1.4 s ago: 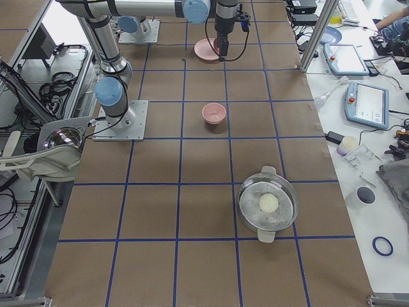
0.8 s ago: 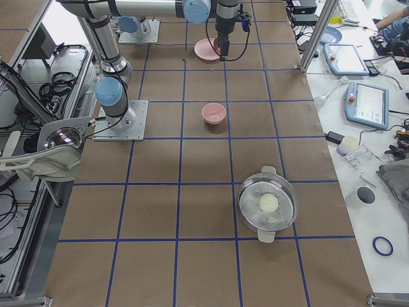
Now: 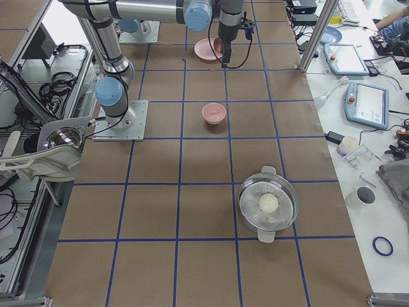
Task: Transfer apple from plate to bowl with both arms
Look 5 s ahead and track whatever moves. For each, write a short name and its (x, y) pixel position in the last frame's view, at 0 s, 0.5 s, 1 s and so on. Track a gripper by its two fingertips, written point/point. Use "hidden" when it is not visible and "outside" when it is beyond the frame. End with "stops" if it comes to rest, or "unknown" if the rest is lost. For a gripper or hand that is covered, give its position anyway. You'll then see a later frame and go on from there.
red apple: (219, 45) (219, 45) (219, 45) (219, 45) hidden hidden hidden (219, 45) (219, 44) (220, 39) (221, 31)
small pink bowl: (214, 113) (214, 113) (214, 113) (214, 113) (214, 113) (214, 113) (214, 113) (214, 113) (219, 101) (220, 88) (217, 78)
robot's left gripper: outside outside (221, 1)/(222, 9) (223, 10)/(224, 18) (221, 1)/(222, 8) (223, 18)/(224, 26) (219, 30)/(221, 38) (221, 37)/(224, 45) (221, 39)/(224, 47) (221, 38)/(223, 45) (223, 27)/(225, 33)
robot's right gripper: (223, 54)/(224, 67) (222, 56)/(223, 69) (221, 57)/(222, 70) (222, 62)/(225, 76) (226, 89)/(230, 104) (223, 106)/(226, 120) (218, 113)/(220, 126) (217, 118)/(219, 127) (222, 118)/(222, 118) (224, 95)/(224, 96) (219, 86)/(219, 87)

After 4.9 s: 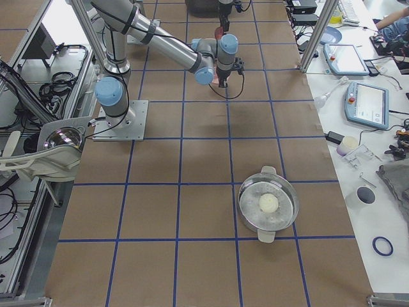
red apple: (220, 33) (221, 28) (221, 23) (218, 36) (214, 54) (212, 69) (213, 73) (214, 75) (216, 76) stops
robot's left gripper: (222, 30)/(225, 36) (224, 20)/(225, 26) (224, 18)/(225, 23) (223, 25)/(223, 31) (218, 46)/(217, 52) (215, 63)/(215, 70) (215, 66)/(216, 73) (216, 61)/(217, 70) (219, 49)/(221, 58) (222, 24)/(225, 31) outside/(222, 0)
robot's right gripper: (221, 86)/(221, 87) (216, 87)/(216, 88) (218, 80)/(220, 91) (227, 67)/(228, 81) (228, 57)/(229, 70) (227, 51)/(228, 64) (230, 48)/(231, 62) (232, 48)/(233, 61) (231, 47)/(232, 60) (228, 42)/(229, 55) (224, 38)/(225, 50)

